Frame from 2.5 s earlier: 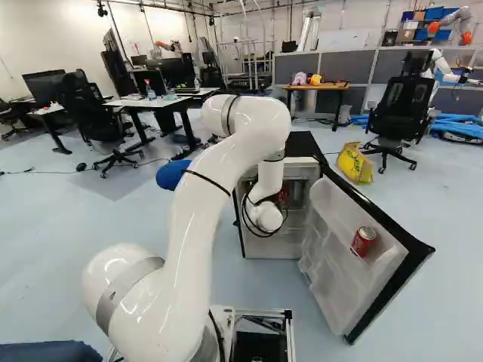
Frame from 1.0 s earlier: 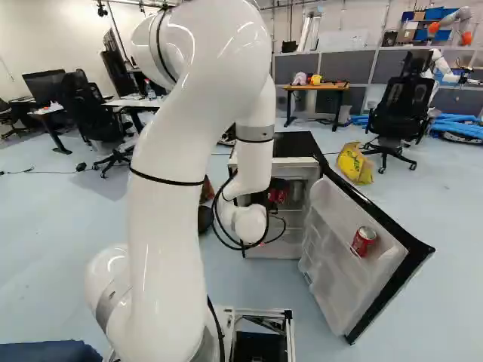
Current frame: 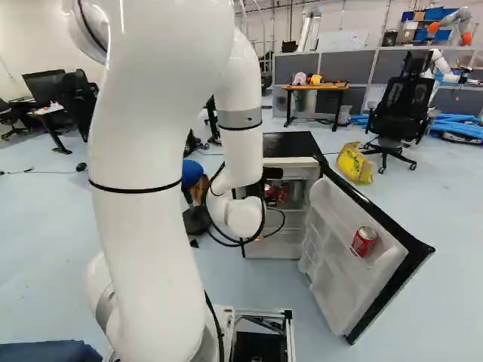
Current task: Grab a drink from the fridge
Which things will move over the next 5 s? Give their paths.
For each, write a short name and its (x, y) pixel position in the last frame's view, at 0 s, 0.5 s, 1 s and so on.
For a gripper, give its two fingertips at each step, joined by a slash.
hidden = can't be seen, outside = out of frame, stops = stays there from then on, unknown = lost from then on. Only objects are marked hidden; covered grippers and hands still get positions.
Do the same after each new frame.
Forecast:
red soda can: (267, 195) (266, 191) (265, 187) (265, 183) (264, 176) (264, 168) (264, 158) (265, 148) (263, 141) stops
black two-finger gripper: (260, 197)/(274, 197) (260, 193)/(273, 193) (259, 189)/(273, 189) (257, 185)/(272, 185) (256, 178)/(272, 178) (256, 170)/(272, 170) (257, 159)/(273, 159) (257, 148)/(273, 148) (256, 142)/(271, 142) stops

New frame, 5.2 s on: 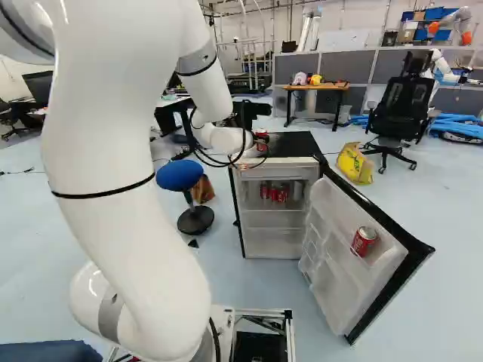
black two-finger gripper: (254, 140)/(268, 140) (254, 141)/(268, 141) (253, 142)/(269, 142) (246, 142)/(277, 143) (245, 144)/(280, 145) (247, 146)/(284, 147) (253, 147)/(291, 148) (264, 149)/(301, 153) (273, 153)/(310, 162) (282, 159)/(318, 171) (289, 164)/(329, 180)

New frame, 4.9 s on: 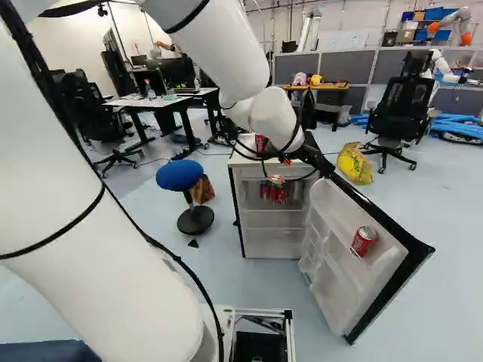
black two-finger gripper: (288, 163)/(327, 179) (297, 167)/(337, 184) (306, 168)/(346, 188) (318, 167)/(360, 188) (332, 167)/(377, 189) (346, 167)/(392, 190) (356, 170)/(403, 194) (361, 176)/(407, 201) (360, 183)/(406, 209) (358, 188)/(403, 214) (358, 189)/(402, 217)

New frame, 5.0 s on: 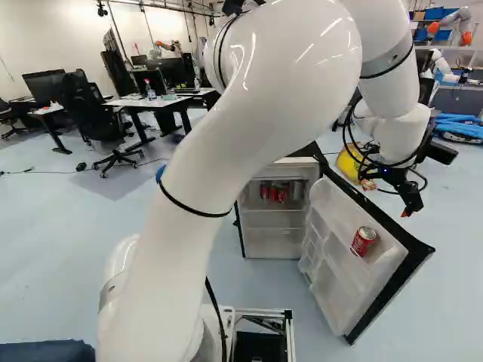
black mini fridge door: (354, 253) (354, 253) (352, 253) (346, 255) (339, 257) (326, 256) (312, 253) (299, 249) (289, 244) (283, 238) (281, 233)
black two-finger gripper: (358, 189)/(402, 217) (355, 193)/(400, 221) (352, 196)/(398, 225) (348, 200)/(395, 230) (343, 205)/(390, 236) (333, 209)/(381, 241) (322, 212)/(370, 244) (309, 213)/(356, 244) (294, 212)/(341, 244) (281, 211)/(325, 241) (269, 208)/(310, 235)

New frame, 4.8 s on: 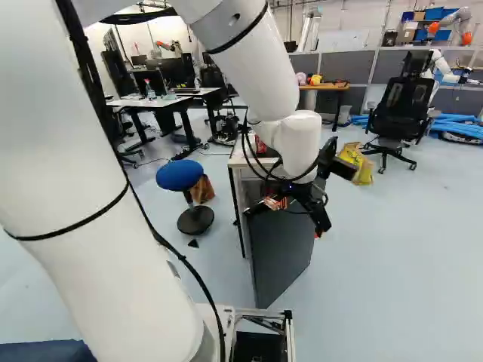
black mini fridge door: (281, 235) (279, 230) (278, 226) (277, 223) (276, 219) (276, 217) (276, 214) stops
black two-finger gripper: (273, 210)/(315, 238) (261, 206)/(301, 229) (255, 201)/(292, 221) (250, 196)/(285, 212) (245, 190)/(277, 203) (243, 187)/(275, 198) (242, 185)/(273, 195) (243, 185)/(275, 192) (244, 185)/(277, 189) (245, 184)/(278, 186) (246, 184)/(279, 183)

